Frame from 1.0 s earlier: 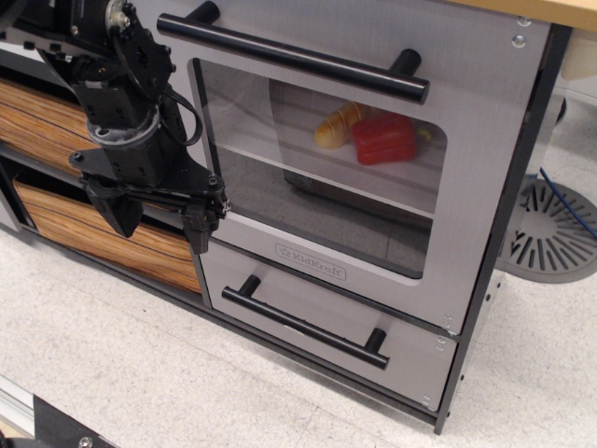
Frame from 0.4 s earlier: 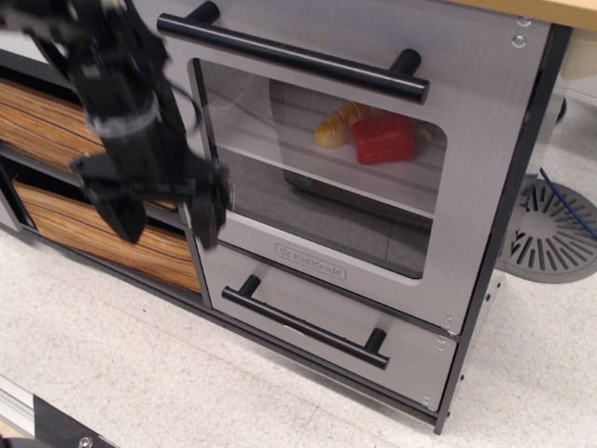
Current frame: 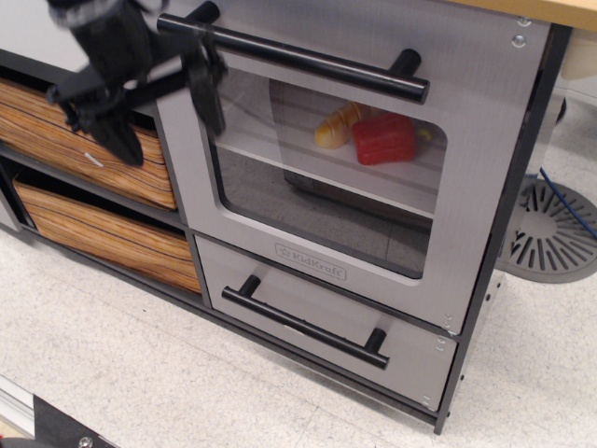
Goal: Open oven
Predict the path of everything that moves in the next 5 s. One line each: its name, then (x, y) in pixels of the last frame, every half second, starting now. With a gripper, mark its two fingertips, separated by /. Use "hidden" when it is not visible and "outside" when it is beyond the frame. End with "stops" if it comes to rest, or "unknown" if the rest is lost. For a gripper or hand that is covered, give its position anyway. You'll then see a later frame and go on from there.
gray oven door with window and black handle: (334, 140) (334, 140) (334, 140) (330, 142) (312, 151) (306, 155) (304, 156) stops
black robot gripper: (137, 165)/(218, 136) (160, 108)/(221, 56) (183, 93)/(229, 33) (211, 111)/(257, 45) (197, 146)/(250, 77) (178, 111)/(245, 53) (94, 227)/(179, 194) (47, 244)/(125, 229) (0, 213)/(50, 202) (0, 168)/(43, 154) (25, 122)/(101, 108)

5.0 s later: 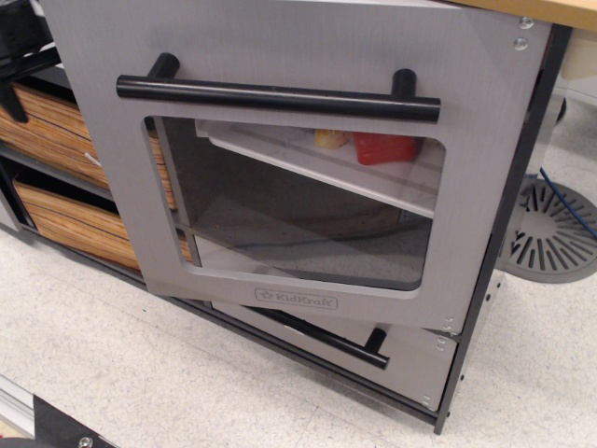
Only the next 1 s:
gray oven door with window and black handle: (302, 159) (295, 169) (271, 211)
black robot gripper: (25, 122)/(101, 108) (38, 145)/(116, 130) (82, 173)/(162, 157)

